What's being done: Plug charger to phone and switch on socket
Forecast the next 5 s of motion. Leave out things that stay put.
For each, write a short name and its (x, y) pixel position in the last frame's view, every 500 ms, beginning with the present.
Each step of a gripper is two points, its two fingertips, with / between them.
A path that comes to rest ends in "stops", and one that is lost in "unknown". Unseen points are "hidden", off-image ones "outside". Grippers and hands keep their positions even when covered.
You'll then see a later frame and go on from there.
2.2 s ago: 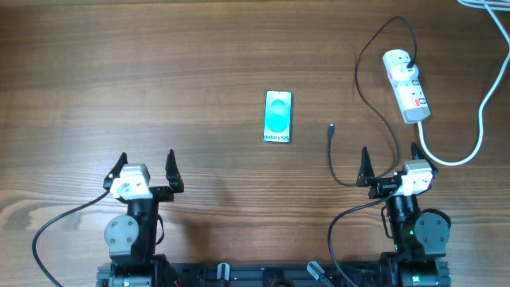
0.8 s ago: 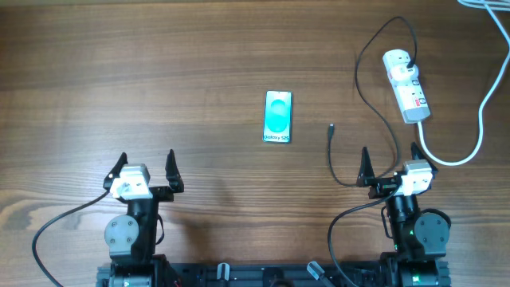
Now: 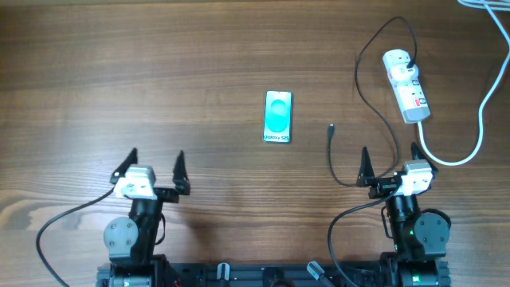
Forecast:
robot's left gripper: (138, 149)/(180, 152) (193, 157)/(224, 196) (145, 181)/(189, 240) (151, 110)/(185, 129) (178, 89)/(200, 95) (185, 106)/(229, 98) (210, 138)/(254, 140) (256, 119)/(296, 118) (259, 125)/(298, 125) (253, 110)/(290, 107) (268, 114)/(305, 115)

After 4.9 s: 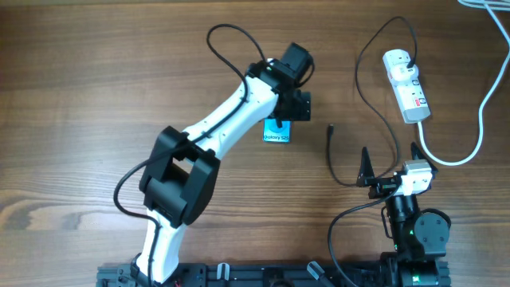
robot's left gripper: (265, 114)/(302, 114) (262, 112)/(298, 115) (267, 115)/(303, 117) (264, 115)/(299, 116) (264, 121)/(299, 122) stops

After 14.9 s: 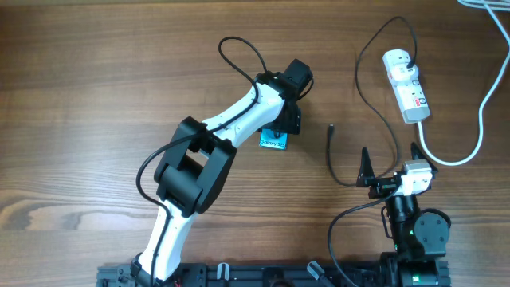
teal-screen smartphone: (275, 124) (275, 124) (275, 124) (275, 124) (273, 124) (273, 123) (273, 122) (275, 119) (276, 111) (266, 89) (246, 70)
robot's left gripper: (263, 126)/(290, 128) (264, 123)/(292, 126) (257, 117)/(293, 121) (260, 121)/(294, 125) (264, 121)/(289, 125) (260, 124)/(288, 128) (262, 124)/(286, 128) (264, 123)/(288, 127) (268, 116)/(292, 115) (261, 100)/(278, 84) (242, 81)/(247, 57)

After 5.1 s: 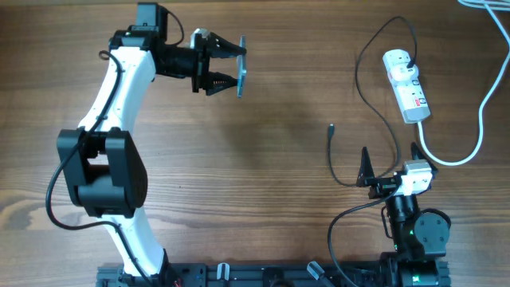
teal-screen smartphone: (241, 67) (233, 61) (230, 58) (229, 61) (229, 61) (229, 61) hidden hidden hidden hidden hidden
robot's left gripper: (240, 79)/(244, 54) (231, 72)/(230, 45) (230, 72)/(230, 46) (229, 74)/(230, 47) (230, 75)/(230, 46) (231, 76)/(232, 47) (246, 82)/(249, 53) stops
robot's right gripper: (365, 148)/(410, 144) (345, 159)/(362, 150) (373, 167)/(391, 136) (354, 106)/(393, 96) (307, 106)/(355, 92) (223, 98)/(271, 82) (221, 75)/(270, 72) (223, 85)/(269, 83) (236, 73)/(267, 74) (237, 69)/(261, 71) (238, 69)/(259, 70)

